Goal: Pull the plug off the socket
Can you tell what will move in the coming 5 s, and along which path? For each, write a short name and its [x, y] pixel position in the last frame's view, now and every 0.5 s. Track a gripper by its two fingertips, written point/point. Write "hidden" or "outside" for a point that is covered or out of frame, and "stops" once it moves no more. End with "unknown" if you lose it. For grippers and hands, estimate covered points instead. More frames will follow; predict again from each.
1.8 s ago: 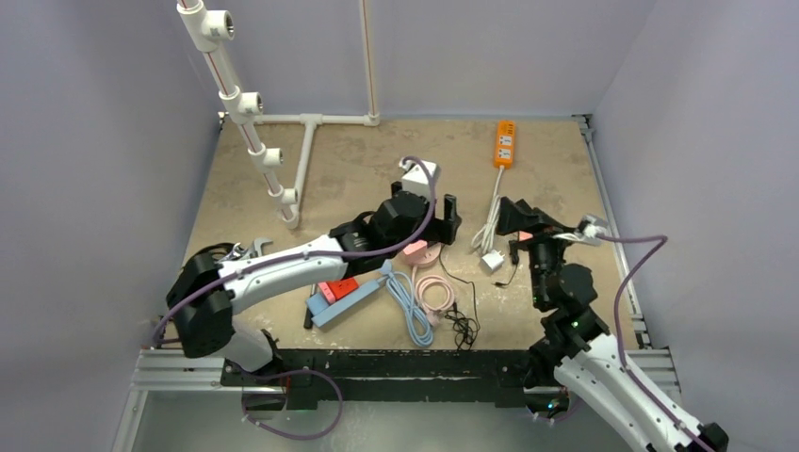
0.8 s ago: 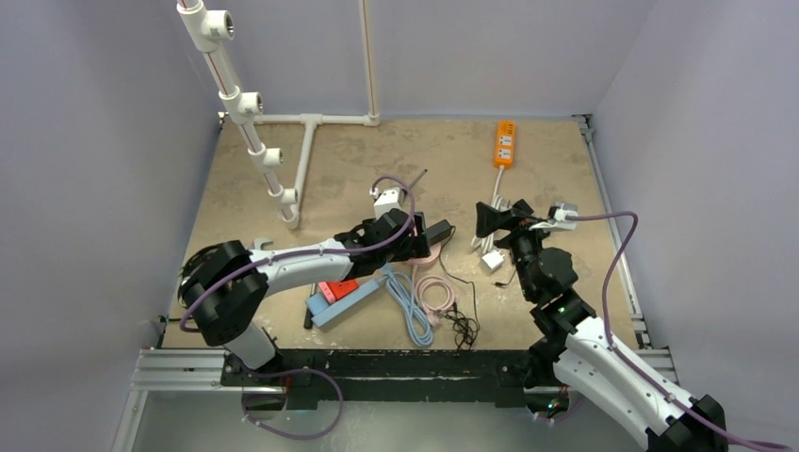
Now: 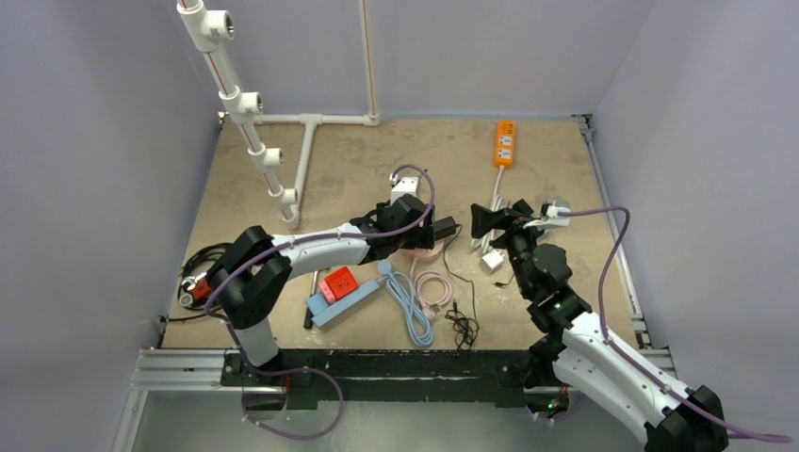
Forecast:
round pink socket: [426, 246] [422, 243] [419, 242] [418, 241] [414, 241] [399, 240] [393, 243] [389, 246] [387, 248] stops
black power adapter plug: [443, 227] [442, 233] [441, 236] [440, 235] [435, 235] [415, 237] [406, 243] [401, 250] stops
coiled pink cable: [432, 291] [420, 281] [415, 278] [413, 278] [408, 276] [383, 269] [371, 270] [364, 272] [361, 271] stops
blue power strip: [345, 303] [345, 303] [345, 303] [345, 303] [342, 304] [325, 310] [315, 314] [308, 318] stops
red cube plug: [340, 285] [340, 285] [340, 285] [340, 285] [336, 286] [319, 292] [309, 297] [302, 301] stops
coiled blue cable: [408, 306] [407, 306] [407, 306] [406, 306] [403, 306] [388, 305] [379, 307] [373, 310] stops
robot's left gripper: [400, 233]/[431, 235] [400, 224]/[425, 235] [399, 226]/[428, 242] [399, 226]/[430, 238] [396, 231]/[417, 241] [384, 226]/[401, 240] [369, 229]/[385, 244] stops
robot's right gripper: [474, 204]/[505, 209] [470, 205]/[502, 209] [469, 205]/[500, 209] [468, 205]/[500, 209] [456, 208]/[488, 208] [426, 230]/[453, 221] [392, 248]/[418, 234] [393, 256]/[411, 245] [397, 258]/[405, 253] stops

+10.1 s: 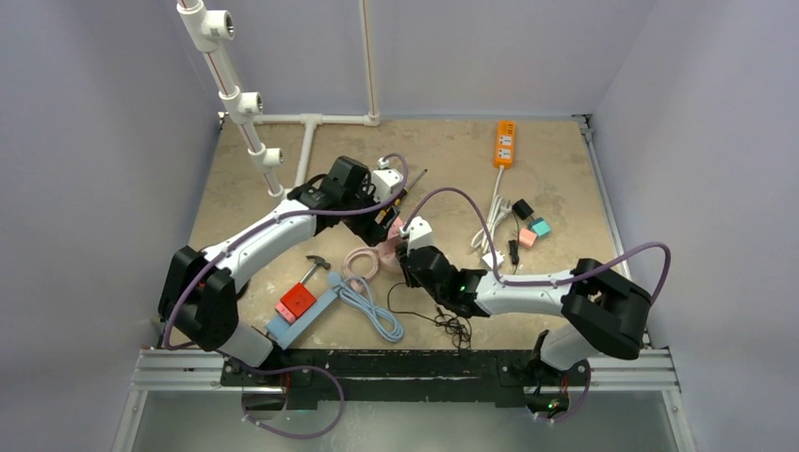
robot's left gripper: [367, 219]/[387, 238] [370, 225]/[389, 243] [377, 235]/[394, 251] [382, 236]/[394, 246] [384, 228]/[397, 240] [384, 226]/[397, 238] [382, 228]/[396, 240] [382, 226]/[396, 238] [387, 223]/[401, 235] [385, 227]/[399, 239] [381, 234]/[392, 242]

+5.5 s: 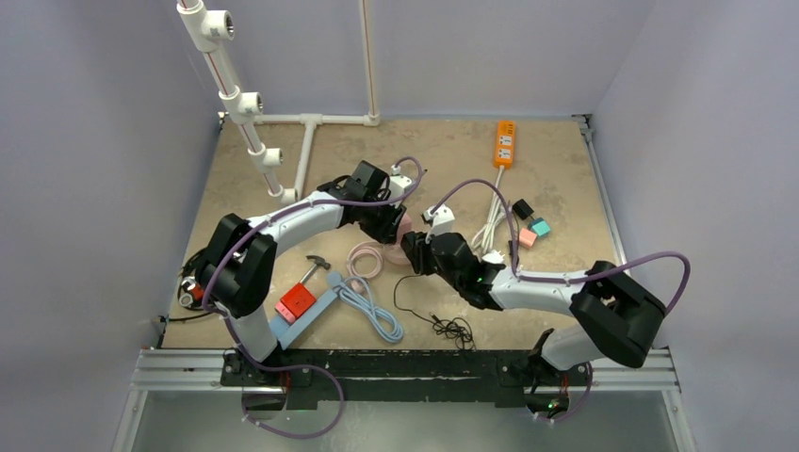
round pink socket: [398, 248] [397, 253] [396, 256] [396, 256] [396, 256] [398, 256] [401, 252] [400, 245] [398, 240] [389, 234] [388, 234]
black power adapter plug: [415, 251] [410, 257] [407, 261] [407, 261] [407, 261] [411, 260] [414, 258] [413, 257] [422, 247] [472, 198] [530, 128]
pink cube plug: [401, 225] [398, 229] [396, 232] [396, 232] [396, 233] [399, 233] [403, 230] [402, 225] [396, 220] [386, 212] [384, 212]
robot's left gripper: [385, 234]/[393, 240] [373, 230]/[388, 242] [371, 217]/[389, 235] [375, 223]/[395, 243] [379, 226]/[397, 244] [385, 231]/[399, 245] [390, 226]/[404, 239] [388, 221]/[402, 234] [382, 217]/[399, 228] [368, 214]/[386, 223] [362, 213]/[387, 226]
robot's right gripper: [409, 251]/[419, 248] [403, 256]/[413, 252] [403, 264]/[413, 260] [402, 265]/[412, 261] [402, 265]/[412, 261] [405, 263]/[414, 259] [412, 259]/[421, 255] [403, 263]/[413, 259] [410, 249]/[421, 246] [468, 188]/[480, 190] [551, 91]/[565, 96]

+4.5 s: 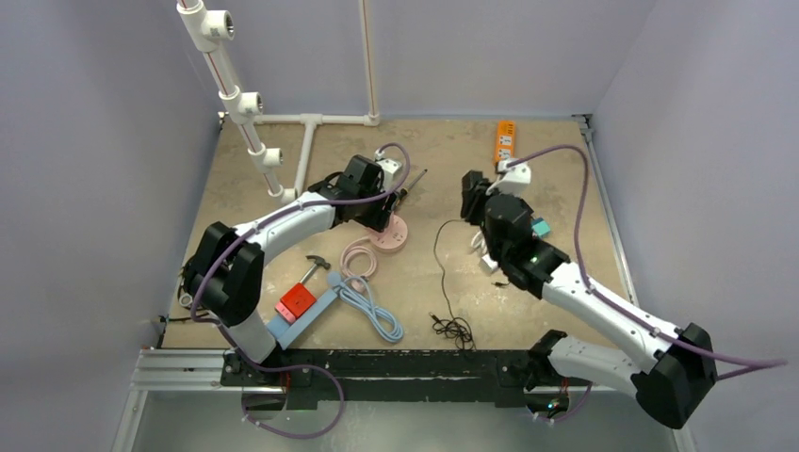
round pink socket: [390, 234] [388, 234] [387, 235] [387, 235] [387, 235] [387, 235] [407, 246] [422, 256] stops
black power adapter plug: [472, 199] [530, 128] [515, 154] [514, 202] [511, 221] [512, 225] [512, 225] [512, 225] hidden [512, 225] [512, 225]
pink cube plug: [386, 212] [384, 212] [383, 212] [383, 212] [383, 212] [383, 212] [399, 224] [413, 234] stops
coiled pink cable: [358, 262] [357, 262] [357, 262] [357, 262] [357, 262] [357, 262] [369, 267] [378, 270] stops
robot's left gripper: [368, 214]/[386, 223] [362, 213]/[387, 226] [364, 213]/[389, 227] [363, 213]/[389, 227] [358, 209]/[386, 223] [361, 210]/[388, 223] [389, 224]/[413, 239] [396, 226]/[419, 242] [361, 203]/[390, 213] [358, 205]/[387, 214] [355, 206]/[385, 215]
robot's right gripper: [466, 190]/[478, 191] [550, 92]/[564, 97] [514, 155]/[526, 157] [511, 195]/[520, 199] [497, 194]/[528, 208] [505, 167]/[539, 179] [494, 170]/[528, 176] [457, 188]/[490, 187] [421, 219]/[452, 208] [397, 233]/[427, 218] [398, 235]/[427, 222]

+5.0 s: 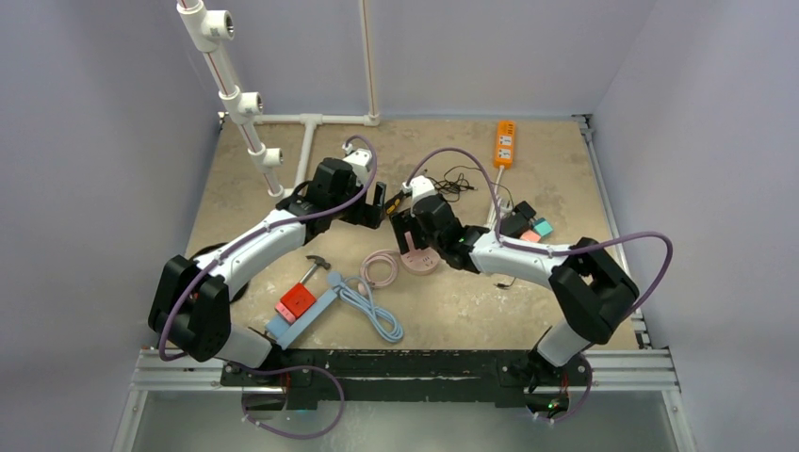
round pink socket: [421, 256] [421, 256] [421, 256] [426, 242] [429, 235] [427, 236] [426, 237] stops
pink cube plug: [412, 237] [412, 238] hidden [426, 220] [429, 216] [429, 218] [431, 220] [430, 221] [427, 223] stops
coiled pink cable: [378, 270] [378, 270] [378, 267] [379, 247] [377, 237] [375, 235] [375, 235] [373, 231] hidden hidden hidden
robot's left gripper: [355, 206]/[384, 215] [353, 206]/[382, 215] [357, 206]/[386, 216] [375, 219]/[400, 226] [397, 234]/[417, 239] [404, 241]/[423, 247] [413, 245]/[424, 247] [414, 245]/[420, 246] stops
robot's right gripper: [398, 236]/[427, 222] [398, 244]/[422, 232] [403, 239]/[424, 231] [413, 219]/[434, 216] [417, 213]/[438, 211] [415, 215]/[436, 214] [417, 217]/[437, 216] stops

